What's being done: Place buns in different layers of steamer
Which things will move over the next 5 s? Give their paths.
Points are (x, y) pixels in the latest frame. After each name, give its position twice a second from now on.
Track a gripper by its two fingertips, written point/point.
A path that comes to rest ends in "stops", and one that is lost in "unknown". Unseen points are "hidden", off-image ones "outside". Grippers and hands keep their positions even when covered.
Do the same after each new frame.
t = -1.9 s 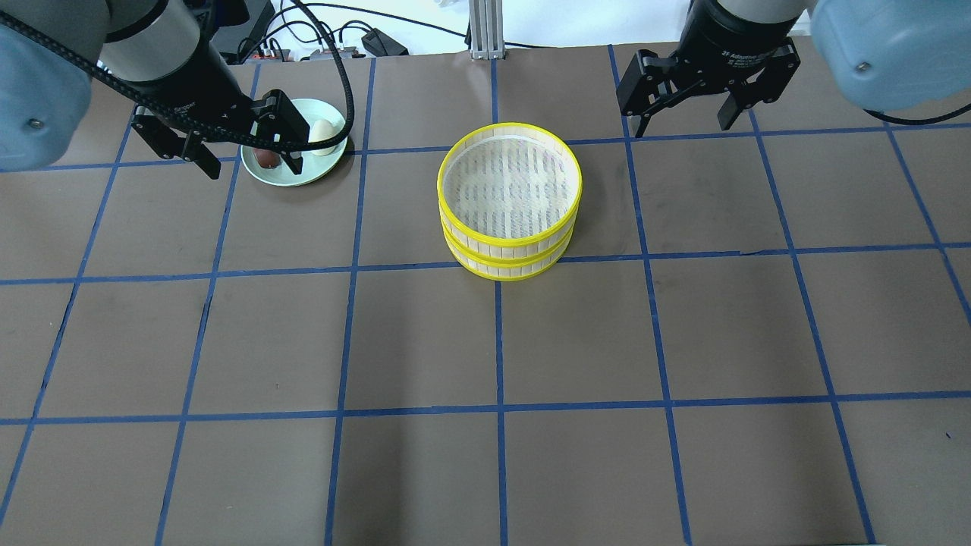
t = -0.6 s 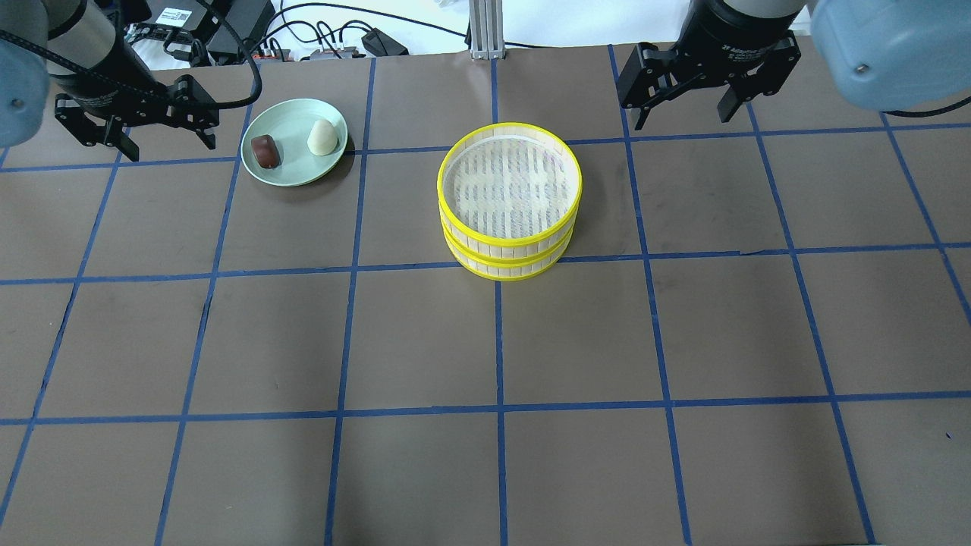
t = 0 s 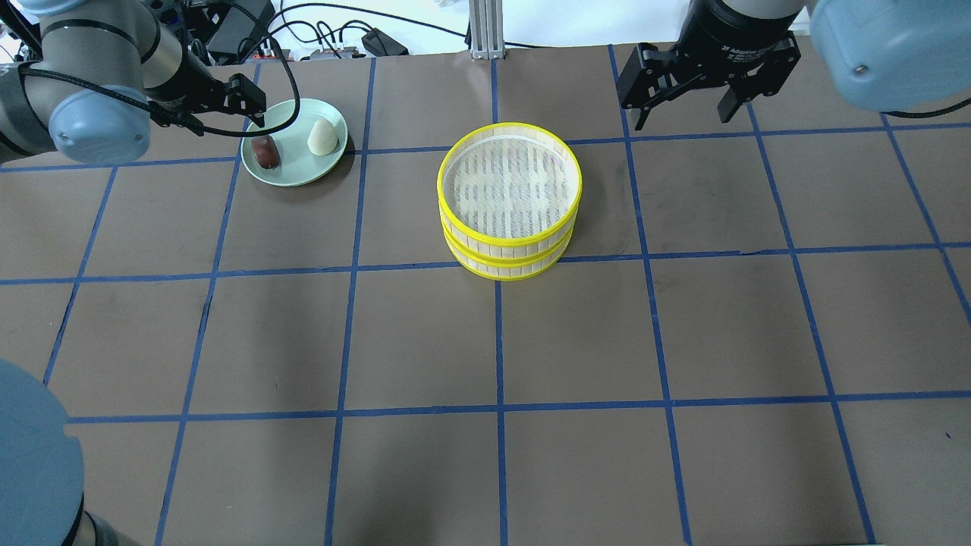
white bun: (322, 136) (322, 136) (322, 136) (322, 136) (322, 136) (322, 136) (321, 136) (303, 132) (287, 133) (301, 139) (316, 142)
robot's left gripper: (205, 131)/(261, 122) (242, 124)/(291, 121) (270, 122)/(314, 125) (291, 126)/(331, 133) (299, 134)/(337, 143) (304, 138)/(338, 147) (317, 143)/(331, 147) (307, 132)/(312, 133) (285, 143)/(289, 144) (299, 145)/(303, 146) (316, 148)/(321, 148)
robot's right gripper: (639, 123)/(718, 117) (639, 125)/(718, 119) (640, 125)/(720, 119) (641, 125)/(720, 119) (642, 125)/(721, 119) (641, 126)/(720, 119) (641, 126)/(720, 119) (634, 119)/(711, 113) (608, 130)/(677, 130) (563, 147)/(623, 155) (547, 169)/(602, 178)

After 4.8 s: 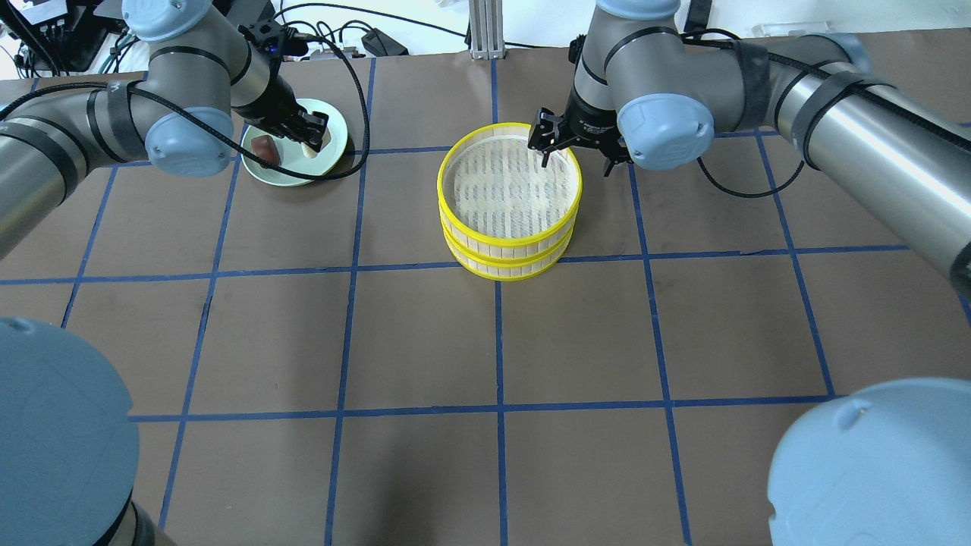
white bun: (316, 141) (318, 145) (324, 144) (332, 141) (363, 136) (424, 132) (474, 146) (499, 173) (500, 188) stops
yellow-rimmed steamer layer: (510, 191) (510, 191) (517, 185) (526, 177) (575, 164) (660, 153) (704, 158) (716, 164) (703, 161) (668, 153) (633, 146)
robot's left gripper: (315, 146)/(319, 146) (317, 150)/(322, 151) (319, 149)/(323, 150) (324, 145)/(329, 146) (359, 140)/(363, 141) (427, 132)/(432, 133) (484, 147)/(489, 148) (499, 173)/(509, 174) (486, 178)/(523, 180) (447, 173)/(501, 173) (354, 154)/(411, 152)
robot's right gripper: (548, 162)/(604, 171) (546, 179)/(600, 187) (558, 185)/(587, 190) (582, 183)/(588, 183) (637, 162)/(642, 163) (742, 145)/(748, 145) (781, 150)/(787, 151) (787, 155)/(792, 155) (787, 155)/(792, 155) (780, 152)/(785, 153) (701, 147)/(707, 147)

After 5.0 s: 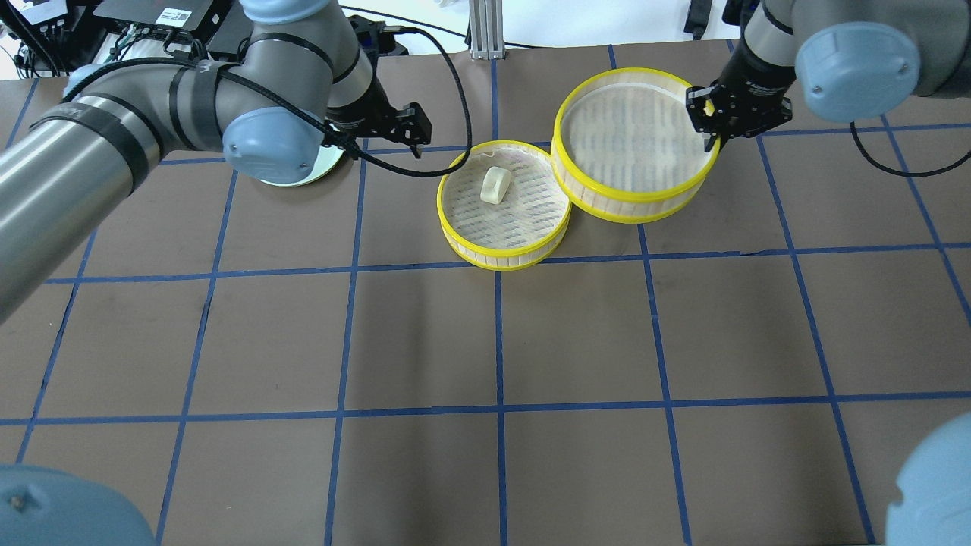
brown bun: hidden hidden hidden (265, 152) (265, 152) (265, 152) (265, 152) (265, 152) (264, 147) (272, 125) (323, 98)
yellow-rimmed steamer layer: (636, 146) (593, 155) (550, 163) (508, 172) (505, 178) (502, 181) stops
robot's left gripper: (361, 155)/(418, 153) (272, 158)/(328, 152) (253, 153)/(304, 145) (235, 158)/(285, 149) (251, 156)/(290, 148) (253, 159)/(289, 151) (252, 156)/(286, 148) (255, 159)/(289, 151) (261, 159)/(286, 153) (262, 133)/(272, 131) (318, 97)/(325, 95)
robot's right gripper: (708, 147)/(714, 147) (613, 158)/(619, 160) (576, 178)/(581, 180) (569, 188)/(574, 190) (568, 202)/(573, 204) (565, 198)/(570, 200) (561, 200)/(566, 202) (554, 197)/(577, 206) (562, 177)/(612, 192) (632, 151)/(698, 164) (670, 132)/(752, 140)

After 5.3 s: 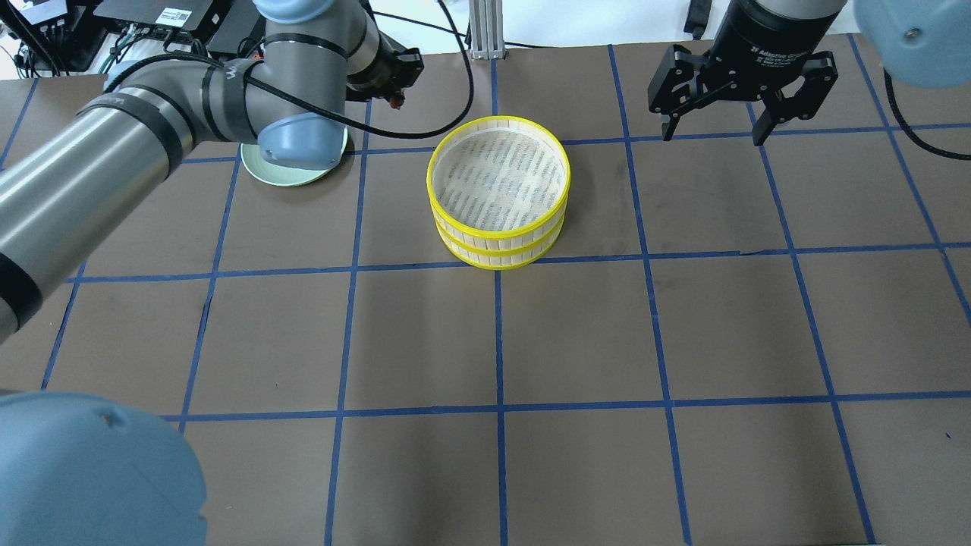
brown bun: (394, 94) (432, 122) (469, 150) (499, 173) stops
robot's left gripper: (394, 98)/(401, 95) (475, 140)/(483, 138) (483, 175)/(502, 170) (465, 180)/(516, 166) (436, 174)/(491, 159) (309, 146)/(369, 129) (207, 156)/(276, 140) (199, 177)/(271, 162) (226, 195)/(299, 182) (231, 206)/(305, 194) (234, 211)/(307, 199)

